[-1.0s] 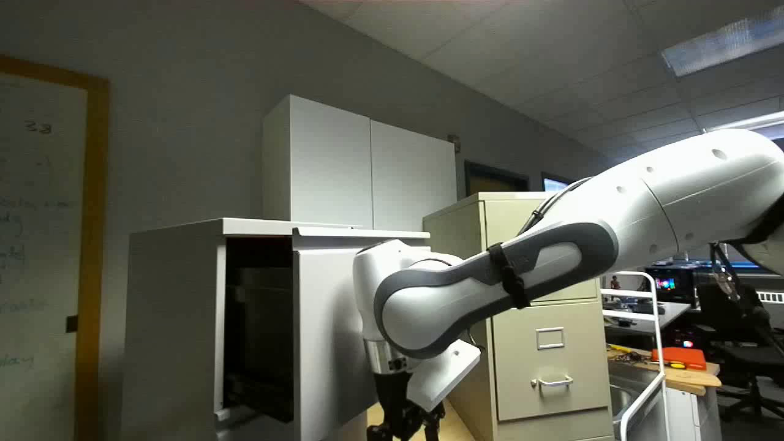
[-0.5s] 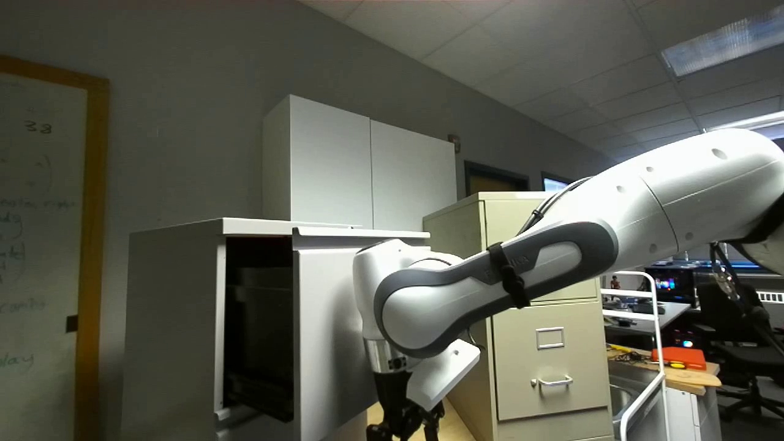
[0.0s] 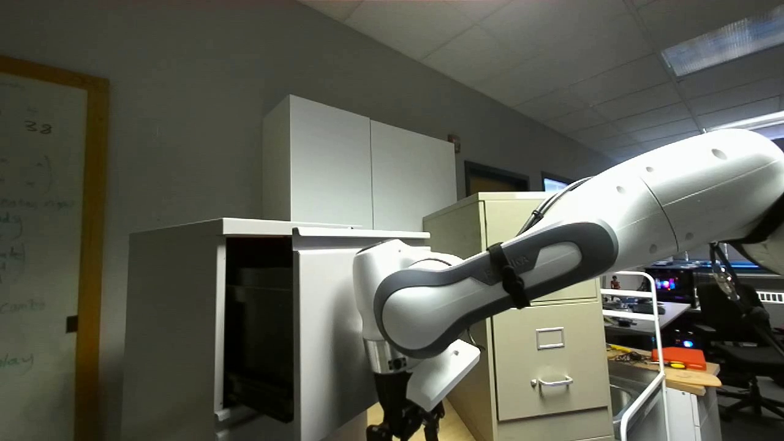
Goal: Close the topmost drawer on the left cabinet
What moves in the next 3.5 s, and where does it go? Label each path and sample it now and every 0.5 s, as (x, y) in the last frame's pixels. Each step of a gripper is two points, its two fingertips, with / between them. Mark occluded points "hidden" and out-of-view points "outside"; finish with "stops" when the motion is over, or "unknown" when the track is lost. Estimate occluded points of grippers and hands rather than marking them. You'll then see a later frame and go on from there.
white cabinet drawer: (332, 327) (332, 327) (332, 327) (332, 327) (329, 327) (320, 325) (309, 321) (297, 318)
black robot gripper: (382, 440)/(432, 440) (386, 440)/(433, 437) (389, 407)/(427, 391) (388, 352)/(407, 345) (382, 331)/(389, 328) (360, 323)/(366, 320) (319, 316)/(325, 314) (274, 309)/(280, 308)

